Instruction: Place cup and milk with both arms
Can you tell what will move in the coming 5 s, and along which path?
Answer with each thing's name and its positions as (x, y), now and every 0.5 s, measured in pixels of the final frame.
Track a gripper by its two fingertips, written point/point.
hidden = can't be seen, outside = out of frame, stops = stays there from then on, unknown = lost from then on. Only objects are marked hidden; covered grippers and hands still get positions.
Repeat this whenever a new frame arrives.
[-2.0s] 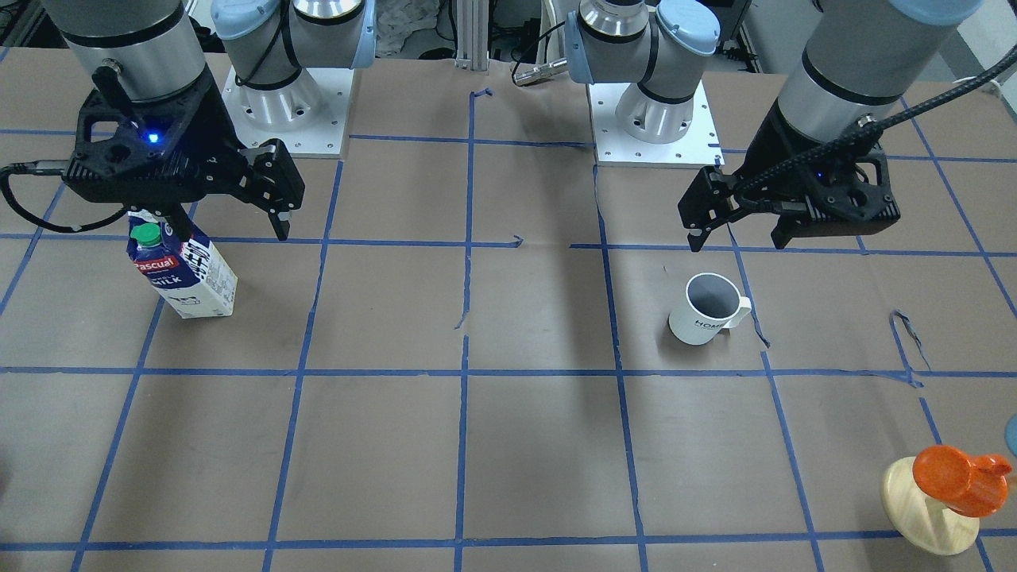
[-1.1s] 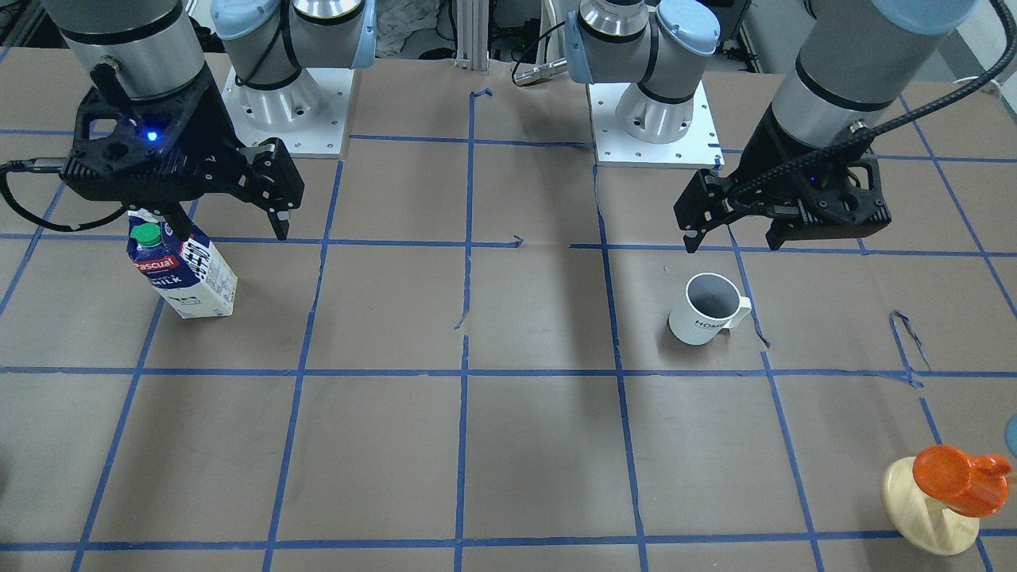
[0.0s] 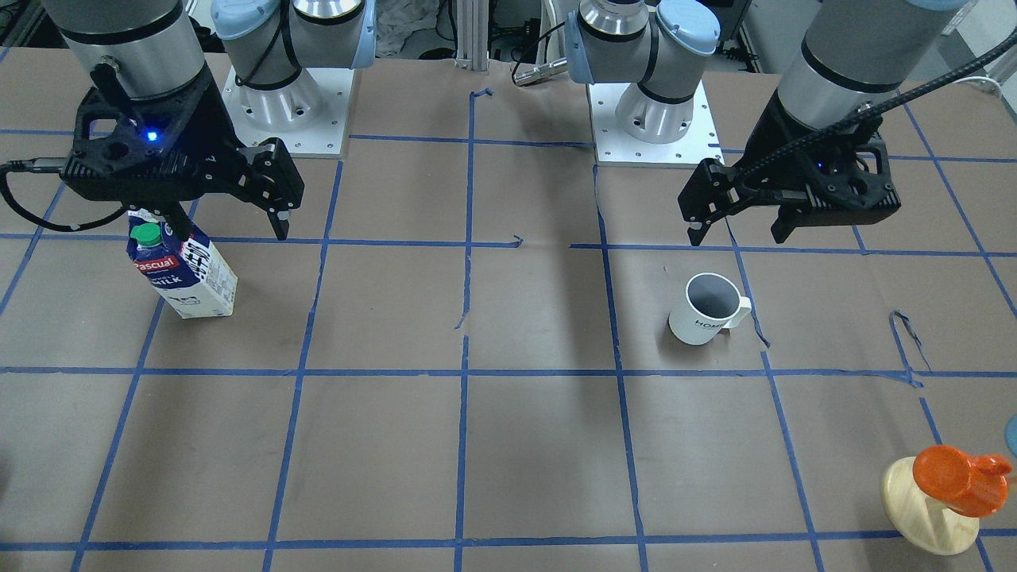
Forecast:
robot's left gripper: (771, 238)/(695, 241) (771, 238)/(695, 242) (769, 239)/(694, 243) (769, 239)/(695, 244) (810, 239)/(739, 253) (819, 257)/(757, 276) (782, 269)/(731, 287) (759, 267)/(710, 284) (750, 271)/(703, 288) (739, 276)/(701, 291) (719, 285)/(713, 289)
robot's right gripper: (280, 233)/(192, 234) (280, 233)/(192, 234) (280, 233)/(191, 234) (280, 234)/(191, 234) (280, 233)/(191, 234) (280, 232)/(191, 233) (281, 230)/(193, 232) (285, 226)/(199, 227) (292, 213)/(209, 214) (287, 226)/(203, 227) (285, 232)/(200, 232)

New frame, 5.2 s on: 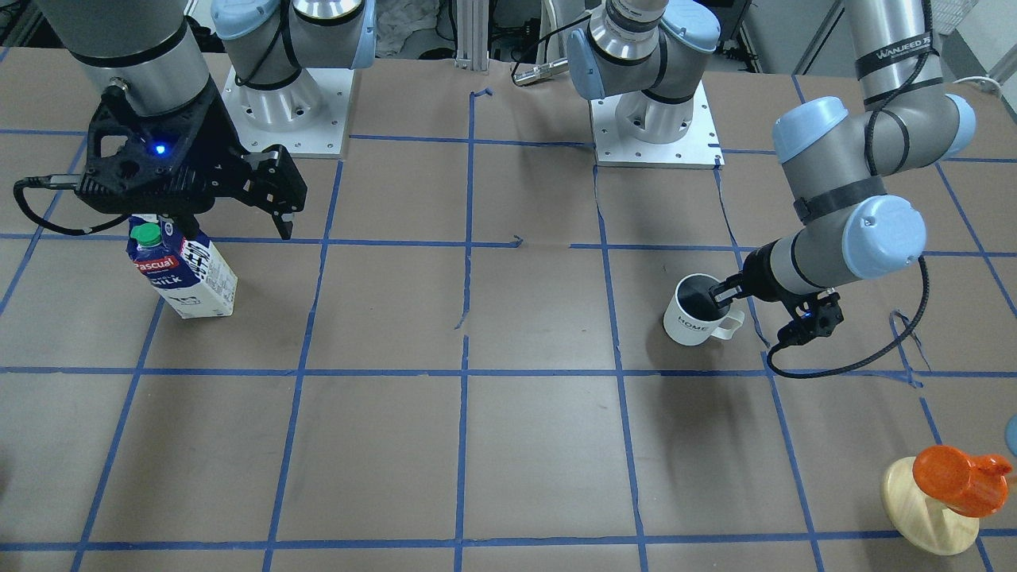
white mug: (699, 310) (715, 341) (651, 363) (577, 385) (503, 406) (474, 395) stops
blue and white milk carton with green cap: (183, 265) (183, 265) (183, 265) (183, 265) (183, 265) (183, 265) (182, 266) (181, 268) (180, 270) (189, 304) (233, 336)
robot's left gripper: (719, 291)/(716, 292) (732, 314)/(730, 316) (691, 344)/(688, 346) (590, 378)/(588, 380) (514, 382)/(511, 385) (484, 367)/(482, 369) (487, 355)/(477, 366) (524, 347)/(484, 389) (656, 355)/(600, 388) (772, 328)/(707, 353) (795, 306)/(725, 322)
robot's right gripper: (284, 232)/(199, 233) (276, 234)/(190, 234) (248, 234)/(161, 234) (186, 235)/(99, 241) (165, 230)/(90, 241) (180, 237)/(113, 246) (181, 238)/(119, 246) (184, 236)/(130, 244) (172, 239)/(144, 244) (163, 257)/(135, 260) (230, 318)/(199, 319)

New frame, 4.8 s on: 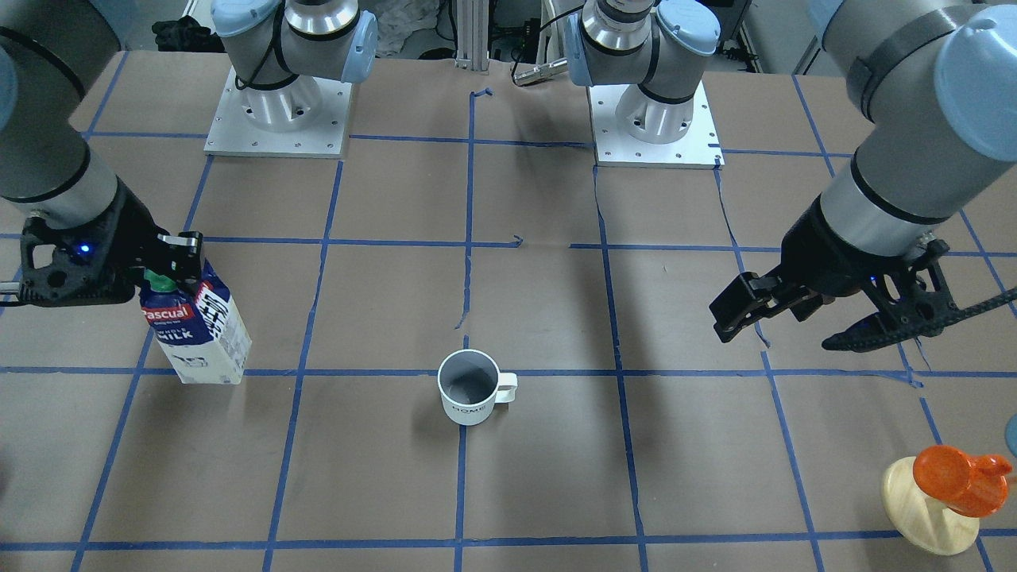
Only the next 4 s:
blue and white milk carton with green cap: (195, 324) (275, 349) (355, 375) (398, 389) stops
robot's left gripper: (790, 314)/(722, 335) (794, 300)/(721, 310) (788, 293)/(716, 299) (787, 287)/(715, 292) (782, 283)/(710, 287) (773, 269)/(700, 273) (760, 254)/(686, 256) stops
robot's right gripper: (188, 284)/(159, 286) (300, 343)/(270, 342) (386, 347)/(358, 345) (405, 356)/(377, 355) (412, 356)/(357, 355) (355, 304)/(274, 304) (242, 185)/(150, 187) (240, 155)/(148, 158) (236, 187)/(143, 186)

